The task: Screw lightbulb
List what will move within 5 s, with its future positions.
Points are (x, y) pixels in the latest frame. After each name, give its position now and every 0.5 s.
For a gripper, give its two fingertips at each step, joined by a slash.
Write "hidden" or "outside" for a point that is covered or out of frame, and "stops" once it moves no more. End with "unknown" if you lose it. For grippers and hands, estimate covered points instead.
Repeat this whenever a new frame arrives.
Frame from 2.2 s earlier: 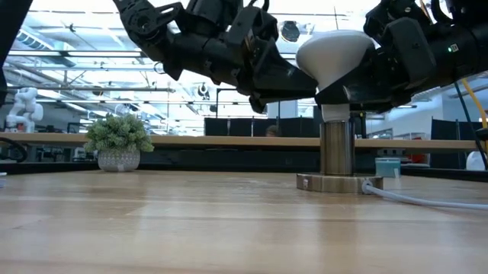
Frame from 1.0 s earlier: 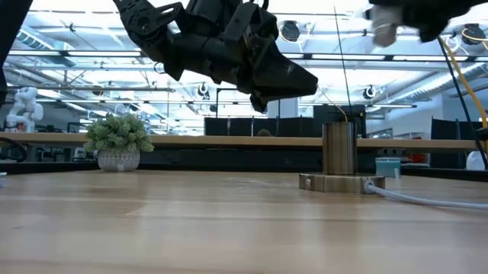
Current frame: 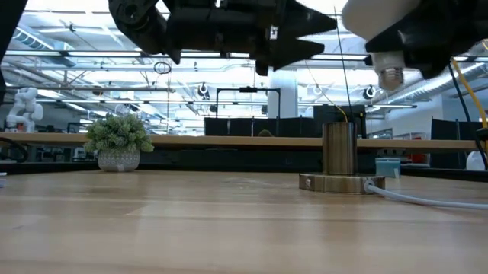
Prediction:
white lightbulb: (384, 30) (347, 19) (333, 15) (338, 12) (340, 21) (342, 34) (343, 47) (346, 63) (346, 71) (346, 75) (344, 76)
robot's left gripper: (326, 47)/(338, 24) (329, 36)/(341, 3) (336, 30)/(348, 6) (337, 28)/(346, 11) (340, 24)/(349, 5) (339, 46)/(347, 28) (343, 66)/(352, 50) (345, 78)/(354, 63) (343, 97)/(354, 86) (345, 99)/(356, 88) (345, 105)/(357, 92)
robot's right gripper: (367, 48)/(366, 59) (329, 32)/(327, 44) (315, 33)/(313, 47) (328, 46)/(325, 65) (386, 54)/(376, 82) (458, 87)/(452, 101) (438, 117)/(437, 118) (384, 92)/(385, 92) (368, 88)/(368, 89) (366, 87)/(366, 88) (365, 85)/(365, 86)

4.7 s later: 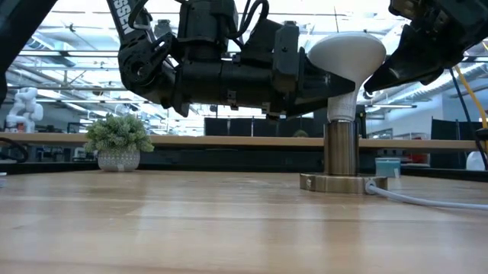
white lightbulb: (345, 77) (344, 75) (346, 79) (348, 84) (346, 80) (344, 77) (344, 75) (346, 75) (332, 72) (329, 77) (327, 77)
brass lamp socket base with cord: (343, 161) (344, 161) (344, 161) (345, 161) (344, 161) (343, 161) (343, 161) (344, 161) (355, 161) (355, 161) (347, 161)
robot's left gripper: (345, 99)/(356, 88) (344, 104)/(358, 89) (342, 109)/(355, 97) (341, 111)/(354, 99) (341, 109)/(353, 99) (343, 107)/(352, 100) (344, 107)/(352, 99) (343, 108)/(352, 101) (344, 108)/(352, 102) (342, 113)/(350, 106) (335, 105)/(340, 98)
robot's right gripper: (366, 87)/(366, 88) (364, 84)/(364, 84) (369, 83)/(368, 84) (361, 92)/(360, 92) (353, 95)/(352, 95) (351, 93)/(351, 93) (357, 90)/(357, 91) (361, 106)/(361, 107) (352, 98)/(352, 99) (370, 98)/(370, 99) (381, 112)/(381, 112)

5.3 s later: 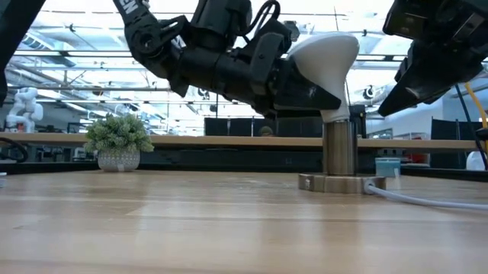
white lightbulb: (326, 77) (336, 75) (338, 76) (334, 77) (331, 80) (329, 83) (323, 110) (259, 132) (113, 139) (72, 137) (72, 137)
brass lamp socket base with cord: (342, 161) (346, 161) (346, 161) (342, 161) (340, 161) (337, 161) (344, 161) (343, 160) (329, 160) stops
robot's left gripper: (334, 114)/(339, 107) (341, 118)/(347, 112) (336, 126)/(341, 121) (331, 132)/(336, 128) (329, 133)/(335, 129) (326, 134)/(332, 130) (329, 133)/(332, 127) (331, 132)/(333, 125) (315, 104)/(319, 96) (267, 66)/(267, 55) (165, 80)/(146, 73)
robot's right gripper: (382, 111)/(382, 111) (385, 112)/(385, 112) (400, 123)/(399, 125) (379, 142)/(379, 143) (416, 156)/(416, 156) (361, 184)/(361, 184) (403, 190)/(403, 190) (394, 177)/(394, 177) (394, 126)/(394, 126) (389, 118)/(389, 118) (389, 121)/(389, 121)

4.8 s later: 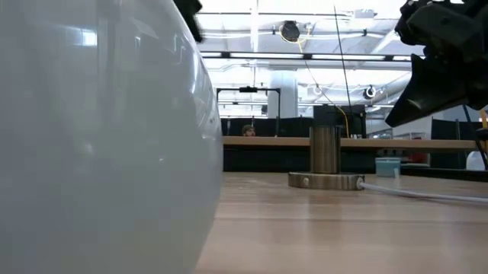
white lightbulb: (72, 137) (72, 137) (72, 137) (72, 137) (72, 137) (118, 141) (263, 137) (304, 78) (344, 19) (357, 25) (356, 44)
robot's left gripper: (199, 45)/(188, 36) (132, 131)/(105, 127) (126, 117)/(100, 109) (113, 112)/(72, 89) outside (49, 175)/outside (221, 200)/(218, 204) (298, 105)/(306, 96) (341, 44)/(353, 26) (338, 58)/(349, 48) (359, 89)/(366, 80)
robot's right gripper: (391, 123)/(391, 123) (387, 120)/(387, 120) (394, 120)/(394, 120) (419, 125)/(419, 125) (422, 117)/(422, 117) (421, 114)/(421, 114) (421, 115)/(421, 115) (432, 109)/(432, 109) (401, 100)/(401, 100) (371, 59)/(371, 59) (362, 82)/(362, 82)

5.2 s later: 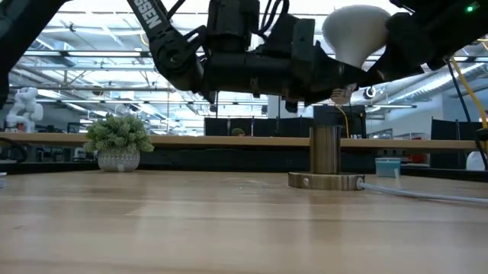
white lightbulb: (354, 49) (346, 64) (337, 74) (329, 81) (325, 85) (328, 84) (331, 83) (332, 82) (337, 83) (357, 90) (409, 148)
robot's left gripper: (363, 83)/(370, 75) (366, 86)/(374, 77) (351, 92)/(367, 81) (338, 109)/(353, 105) (333, 126)/(347, 123) (338, 122)/(349, 122) stops
robot's right gripper: (360, 82)/(360, 82) (352, 81)/(352, 81) (334, 90)/(334, 90) (332, 100)/(332, 100) (334, 104)/(334, 104) (341, 103)/(341, 103) (347, 108)/(347, 108) (368, 103)/(368, 103) (420, 113)/(420, 113) (398, 120)/(398, 120) (393, 141)/(393, 141)

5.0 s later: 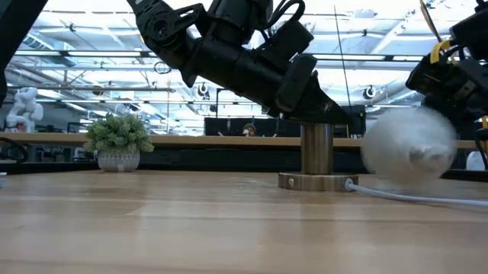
white lightbulb: (409, 148) (479, 158) (483, 172) (483, 172) (482, 173) (480, 172) (474, 152) (461, 101) (454, 87) (456, 130) (457, 156)
robot's left gripper: (338, 120)/(349, 120) (341, 109)/(351, 110) (353, 46)/(365, 34) (408, 84)/(428, 69) (480, 137)/outside (481, 167)/outside (472, 175)/outside (462, 102)/(483, 95) (355, 68)/(361, 65) (274, 101)/(277, 102) (246, 104)/(248, 99)
robot's right gripper: (393, 141)/(393, 141) (400, 136)/(400, 136) (422, 155)/(422, 155) (420, 152)/(420, 152) (420, 151)/(420, 151) (420, 155)/(420, 155) (419, 155)/(419, 155) (420, 155)/(420, 155) (431, 156)/(431, 156) (448, 154)/(448, 154) (474, 120)/(474, 120)

